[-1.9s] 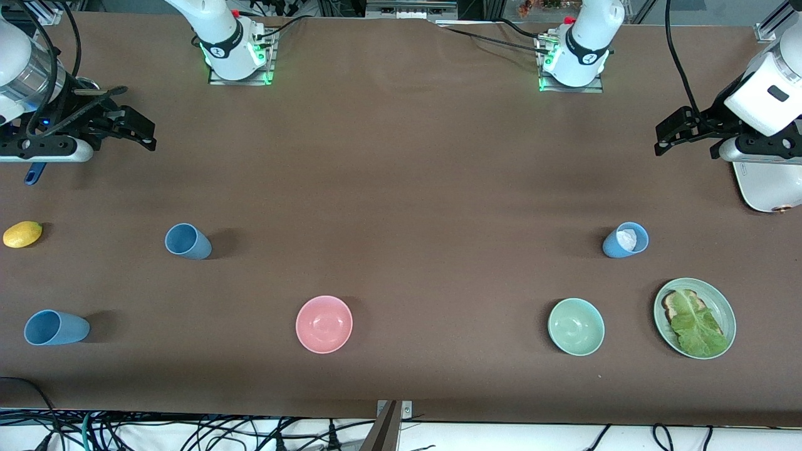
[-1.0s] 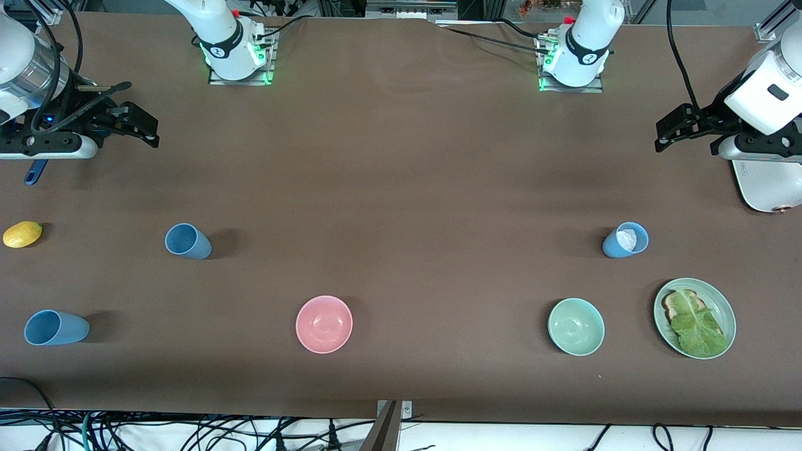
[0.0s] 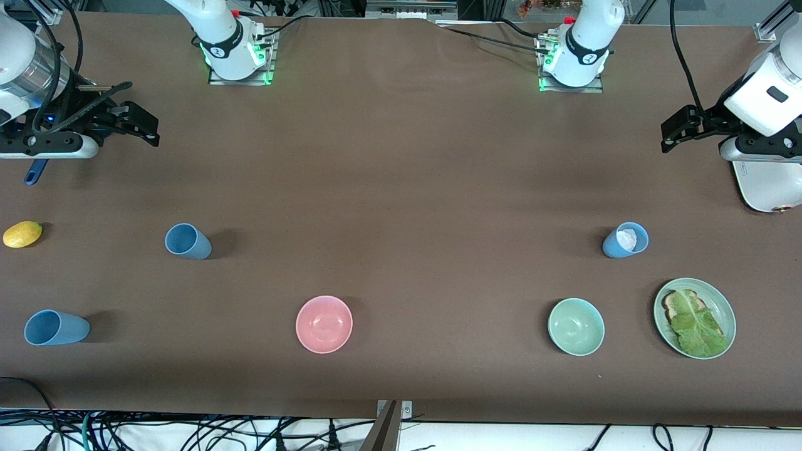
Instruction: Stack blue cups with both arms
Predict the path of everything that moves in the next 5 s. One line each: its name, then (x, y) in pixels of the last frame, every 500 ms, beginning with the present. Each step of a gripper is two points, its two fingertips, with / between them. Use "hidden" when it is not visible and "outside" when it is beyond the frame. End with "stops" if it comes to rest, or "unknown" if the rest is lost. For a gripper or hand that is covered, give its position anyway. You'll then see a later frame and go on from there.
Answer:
blue cup with white contents: (625, 241) (625, 241) (625, 241) (625, 241) (625, 241) (625, 241) (625, 241) (625, 241) (625, 241) (623, 241) (566, 227)
robot's left gripper: (665, 147)/(718, 149) (665, 147)/(718, 149) (665, 147)/(718, 149) (659, 163)/(710, 164) (669, 202)/(716, 200) (657, 241)/(696, 238) (643, 245)/(680, 242) (633, 239)/(666, 236) (633, 238)/(643, 236) (637, 236)/(639, 236) (580, 222)/(582, 222)

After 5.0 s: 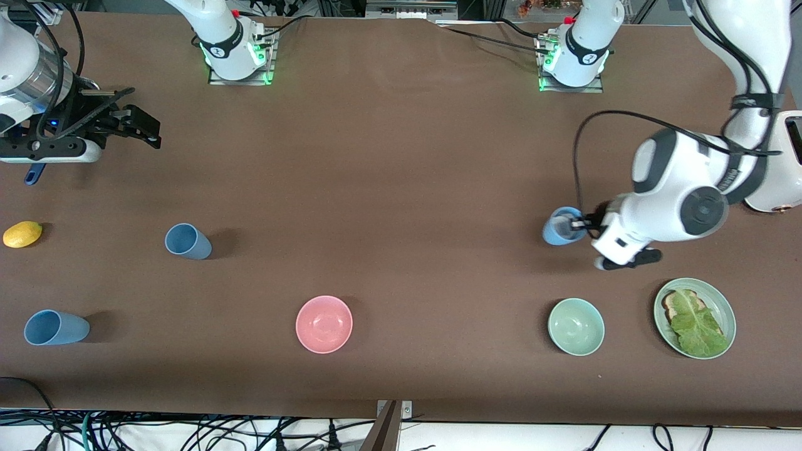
blue cup with white contents: (564, 227) (465, 202) (407, 198) (400, 197) stops
robot's left gripper: (577, 221)/(579, 221) (473, 193)/(475, 193) (421, 194)/(422, 194) (413, 194)/(415, 194) (410, 193)/(412, 192) (401, 193)/(416, 191) (399, 176)/(435, 173) (463, 182)/(505, 182) (557, 179)/(602, 183) (612, 165)/(662, 175) (626, 177)/(677, 185)
robot's right gripper: (106, 142)/(157, 142) (105, 142)/(157, 142) (105, 142)/(157, 142) (110, 146)/(160, 147) (114, 152)/(164, 153) (119, 167)/(168, 165) (143, 210)/(187, 207) (162, 227)/(201, 223) (170, 230)/(203, 227) (171, 234)/(199, 231) (174, 237)/(199, 234)

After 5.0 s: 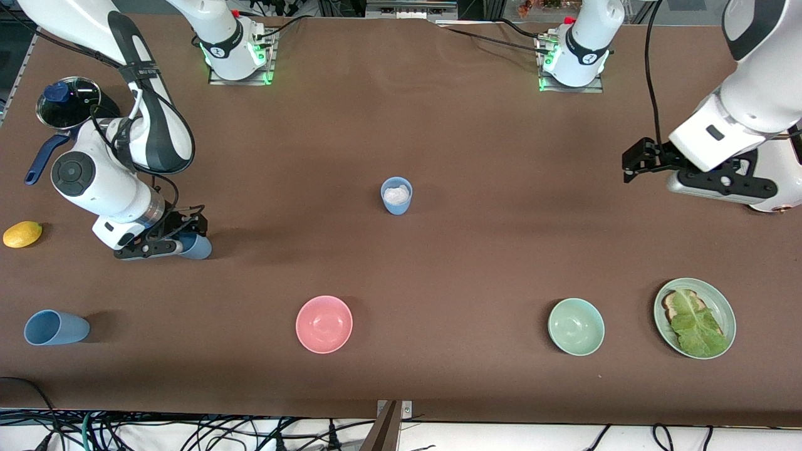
empty blue cup: (188, 242) (188, 242) (187, 242) (195, 234) (204, 226) (266, 192) (327, 172) (359, 175) (388, 178) (392, 181) (394, 184)
robot's left gripper: (628, 178)/(678, 186) (655, 178)/(704, 182) (654, 170)/(703, 174) (656, 161)/(705, 165) stops
robot's right gripper: (174, 237)/(199, 235) (182, 240)/(200, 238) (190, 240)/(193, 239) (191, 239)/(193, 239) (209, 220)/(211, 219) (284, 189)/(286, 189) (342, 167)/(344, 167) (387, 165)/(389, 165) (401, 177)/(403, 177) (408, 178)/(410, 179) (408, 184)/(409, 184)

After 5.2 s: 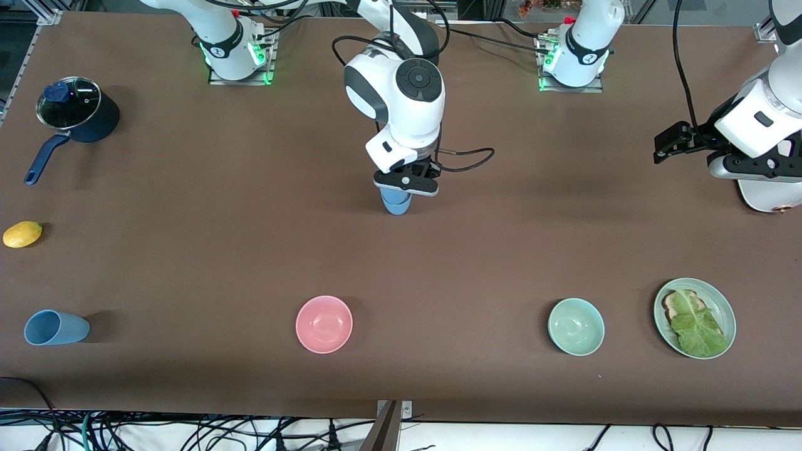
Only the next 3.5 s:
robot's right gripper: (408, 185)/(410, 185) (408, 185)/(410, 185) (409, 184)/(411, 184) (408, 185)/(410, 185) (396, 183)/(421, 188) (330, 184)/(373, 194) (192, 163)/(242, 167) (94, 153)/(146, 151)

